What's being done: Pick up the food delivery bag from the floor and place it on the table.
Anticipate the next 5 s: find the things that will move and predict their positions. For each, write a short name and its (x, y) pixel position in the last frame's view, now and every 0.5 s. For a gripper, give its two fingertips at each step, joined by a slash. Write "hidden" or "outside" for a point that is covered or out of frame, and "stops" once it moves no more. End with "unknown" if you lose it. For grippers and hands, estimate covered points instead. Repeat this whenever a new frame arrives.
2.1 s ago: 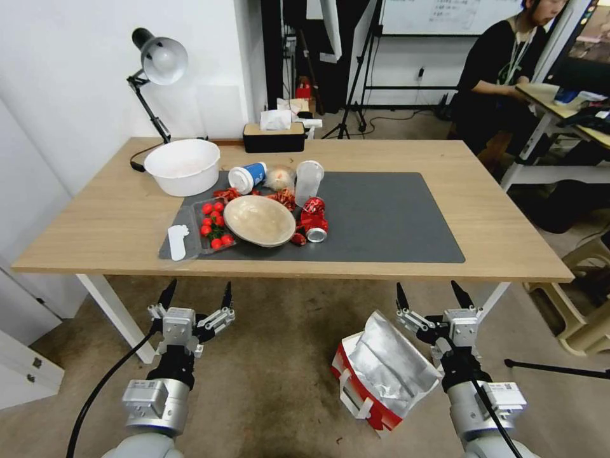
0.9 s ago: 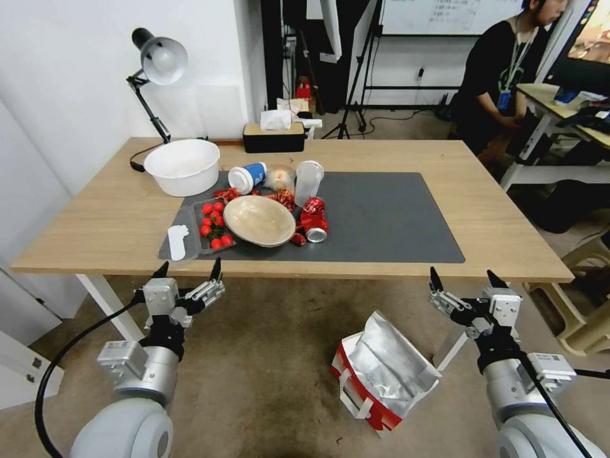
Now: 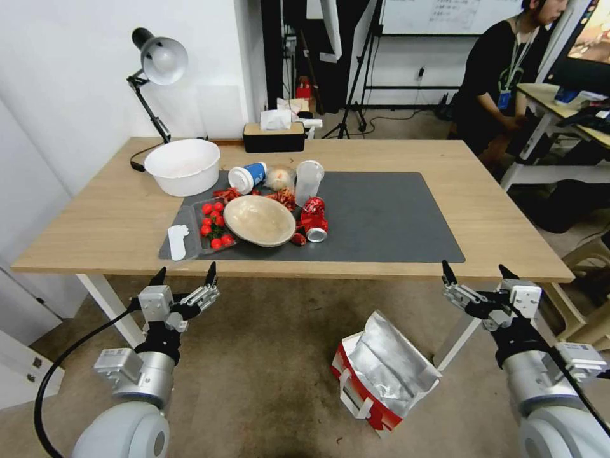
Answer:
red and white food delivery bag: (384, 373) (384, 373) (385, 371) (387, 370) (388, 368) (390, 365) (391, 363) (393, 361) (395, 359) (396, 356) (398, 354)
robot's right gripper: (500, 266)/(445, 262) (495, 266)/(441, 262) (495, 266)/(440, 263) (493, 268)/(439, 264) (489, 266)/(436, 263) (485, 266)/(432, 263) (487, 266)/(434, 262) stops

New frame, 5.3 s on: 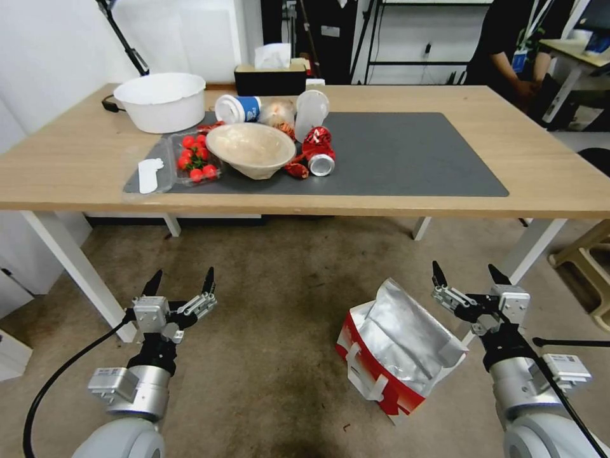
red and white food delivery bag: (399, 352) (401, 350) (403, 347) (405, 343) (407, 340) (408, 337) (409, 333) (411, 330) stops

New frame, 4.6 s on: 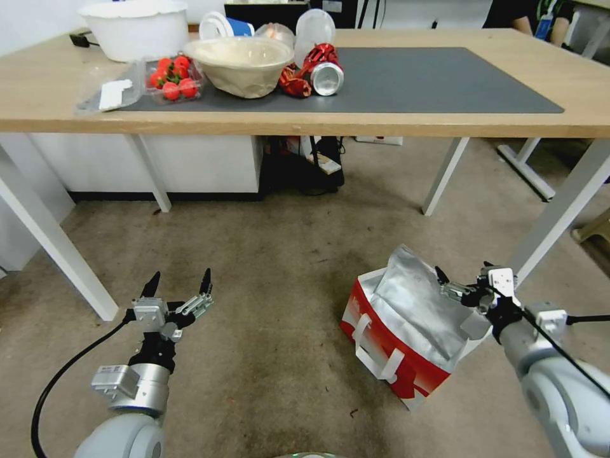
red and white food delivery bag: (412, 327) (412, 327) (412, 327) (411, 327) (414, 324) (406, 316) (399, 309) (385, 317) (379, 338) (379, 353) (380, 357)
robot's left gripper: (162, 273)/(210, 270) (161, 274)/(209, 271) (153, 276)/(202, 271) (149, 277)/(198, 271) (149, 278)/(198, 272) (149, 277)/(199, 271) (151, 276)/(200, 270) (150, 274)/(199, 269) stops
robot's right gripper: (484, 263)/(435, 266) (474, 262)/(433, 269) (438, 259)/(406, 271) (422, 270)/(407, 277) (417, 272)/(416, 272) (410, 259)/(410, 259) (396, 231)/(396, 231) (387, 224)/(387, 224) (374, 243)/(374, 243) (369, 258)/(369, 258) (368, 262)/(368, 262)

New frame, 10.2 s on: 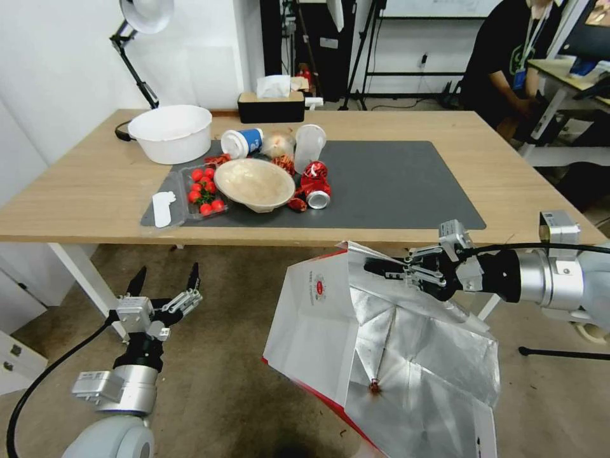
red and white food delivery bag: (383, 364) (383, 364) (383, 364) (383, 363) (383, 363) (383, 363) (382, 364) (395, 301) (407, 238) (419, 175) (435, 175)
robot's right gripper: (368, 268)/(368, 268) (368, 268)/(368, 268) (368, 268)/(368, 268) (368, 268)/(368, 268) (369, 267)/(369, 267) (369, 268)/(369, 268) (368, 270)/(368, 270) (364, 259)/(364, 259) (381, 164)/(381, 164) (462, 80)/(461, 80) (477, 105)/(476, 105)

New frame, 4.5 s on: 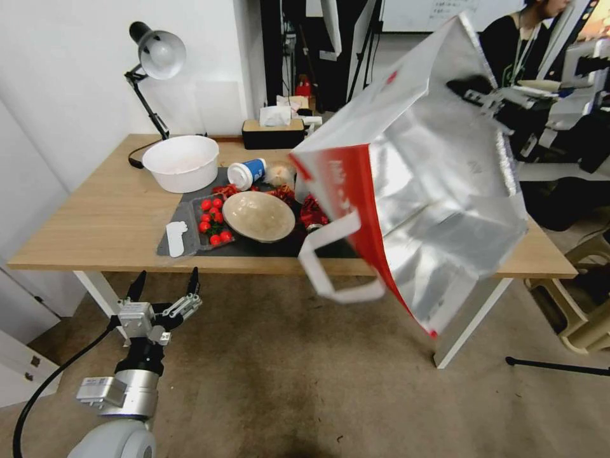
red and white food delivery bag: (419, 175) (435, 175) (447, 170) (458, 164) (464, 163) (467, 165) (468, 168) stops
robot's right gripper: (462, 80)/(461, 80) (477, 105)/(476, 105) (483, 131)/(483, 131) (488, 135)/(488, 135) (493, 135)/(491, 134) (508, 133)/(489, 124) (526, 124)/(490, 109) (503, 113)/(474, 107) (436, 176)/(403, 198) (463, 223)/(415, 236) (483, 269)/(433, 273)

